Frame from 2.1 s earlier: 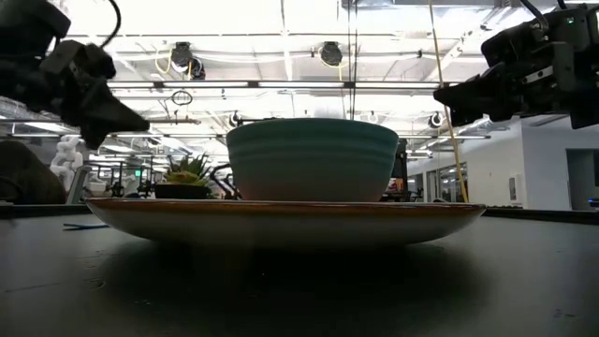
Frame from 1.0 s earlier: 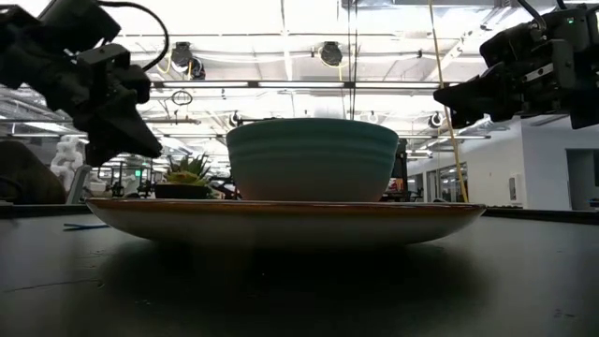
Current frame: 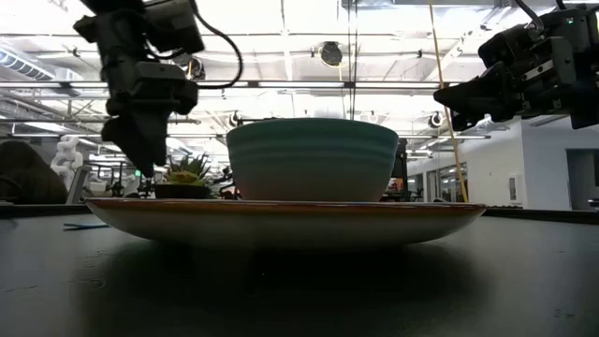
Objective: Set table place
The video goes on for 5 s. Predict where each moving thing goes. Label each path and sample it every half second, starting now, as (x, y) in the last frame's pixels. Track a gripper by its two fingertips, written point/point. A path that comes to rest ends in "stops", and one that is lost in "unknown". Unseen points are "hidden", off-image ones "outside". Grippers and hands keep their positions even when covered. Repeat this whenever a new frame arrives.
fork with blue handle: (137, 225) (137, 225) (137, 225) (134, 224) (128, 224) (122, 223) (159, 184) (196, 143) (207, 93) (182, 91) (173, 112)
left gripper: (149, 176)/(162, 165) (146, 207)/(162, 199) (147, 224)/(164, 216) (149, 229)/(163, 222) (151, 227)/(160, 222) (153, 226)/(156, 223) (174, 185)/(178, 182) (215, 139)/(219, 135) (235, 89)/(241, 83) (223, 95)/(231, 88) (215, 115)/(222, 108)

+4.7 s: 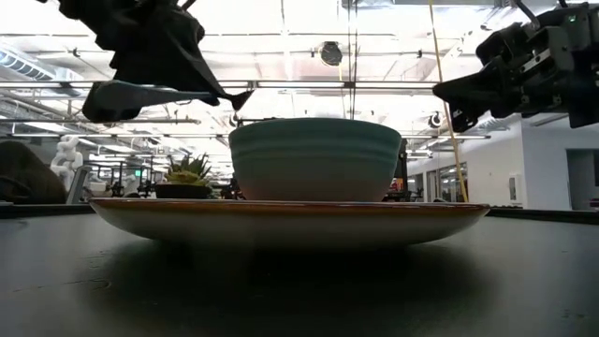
fork with blue handle: (168, 95) (176, 124) (203, 20) (195, 58) (187, 88) (178, 110) (170, 133) (176, 150) (185, 166) (190, 180) (180, 186)
teal ribbed bowl: (315, 165) (315, 165) (315, 165) (315, 165) (315, 165) (315, 165) (315, 165) (326, 164) (338, 163) (348, 162) (348, 162)
left gripper: (216, 103)/(225, 95) (213, 124)/(221, 117) (219, 17)/(225, 12) (223, 63)/(230, 59) (221, 95)/(229, 91) (214, 117)/(223, 114) (208, 140)/(217, 137) (217, 155)/(225, 152) (229, 168)/(237, 165) (236, 180)/(244, 178) (226, 188)/(233, 185)
right gripper: (433, 88)/(433, 92) (433, 91)/(434, 95) (433, 92)/(434, 95) (434, 96)/(435, 100) (434, 99)/(435, 102) (434, 99)/(435, 103) (434, 100)/(435, 104) (436, 99)/(437, 103) (438, 98)/(438, 101) (440, 96)/(440, 100) (443, 95)/(443, 99)

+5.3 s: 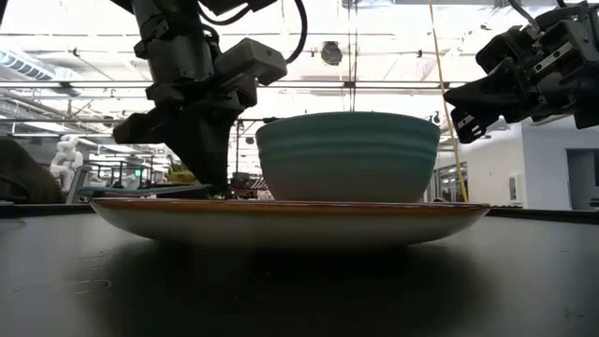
fork with blue handle: (174, 190) (188, 206) (197, 211) (197, 211) (197, 211) (197, 211) (197, 211) (197, 211) (197, 211) hidden hidden
white plate with brown rim: (289, 222) (289, 222) (289, 222) (289, 222) (289, 222) (289, 222) (289, 222) (289, 222) (289, 222) (285, 222) (276, 221)
left gripper: (219, 192)/(226, 190) (227, 211)/(235, 209) (238, 216)/(245, 214) (238, 216)/(245, 214) (238, 216)/(245, 214) (237, 217)/(245, 215) (237, 217)/(245, 215) (237, 217)/(245, 216) (236, 218)/(249, 215) (234, 218)/(259, 212) (229, 218)/(254, 212)

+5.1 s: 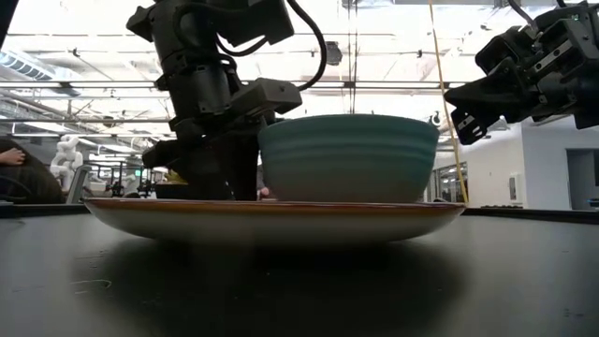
left gripper: (228, 218)/(253, 213) (225, 209)/(248, 204) (221, 201)/(243, 196) (217, 192)/(239, 188) (217, 175)/(236, 168) (217, 160)/(228, 155) (218, 157)/(224, 154) (231, 145)/(237, 142) (256, 78)/(260, 74) (268, 38)/(272, 34) (250, 36)/(254, 32)

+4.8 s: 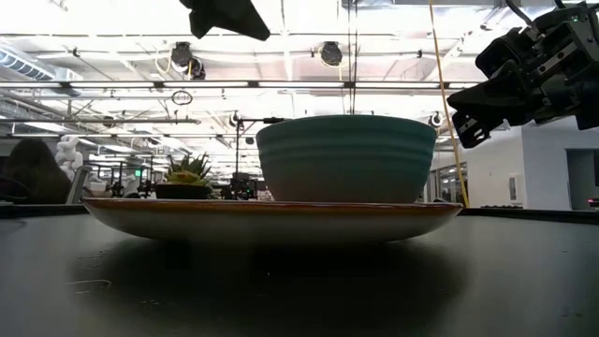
left gripper: (264, 39)/(269, 35) (230, 32)/(233, 27) (200, 24)/(202, 19) (187, 32)/(189, 28) (180, 43)/(182, 39) (169, 67)/(171, 64) (146, 77)/(147, 74) stops
right gripper: (446, 97)/(447, 101) (446, 99)/(447, 103) (446, 97)/(447, 101) (446, 95)/(447, 98) (446, 93)/(447, 97) (445, 87)/(446, 91) (444, 74)/(445, 79) (447, 86)/(449, 95) (452, 84)/(453, 100) (437, 73)/(434, 92) (400, 59)/(389, 78)

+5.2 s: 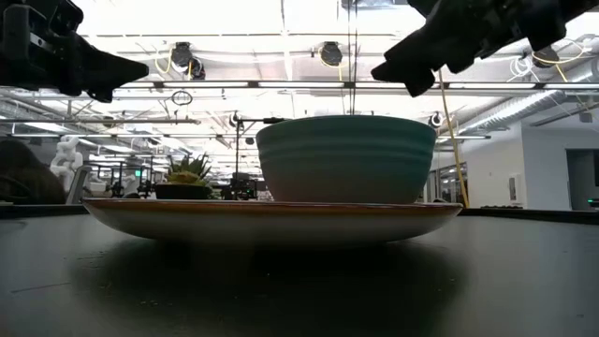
right gripper: (386, 54)/(372, 73) (386, 52)/(372, 75) (367, 63)/(360, 85) (348, 84)/(342, 105) (352, 103)/(345, 117) (351, 107)/(344, 122) (350, 121)/(343, 136) (354, 132)/(346, 145) (355, 136)/(347, 148) (354, 139)/(348, 148) (355, 143)/(351, 148)

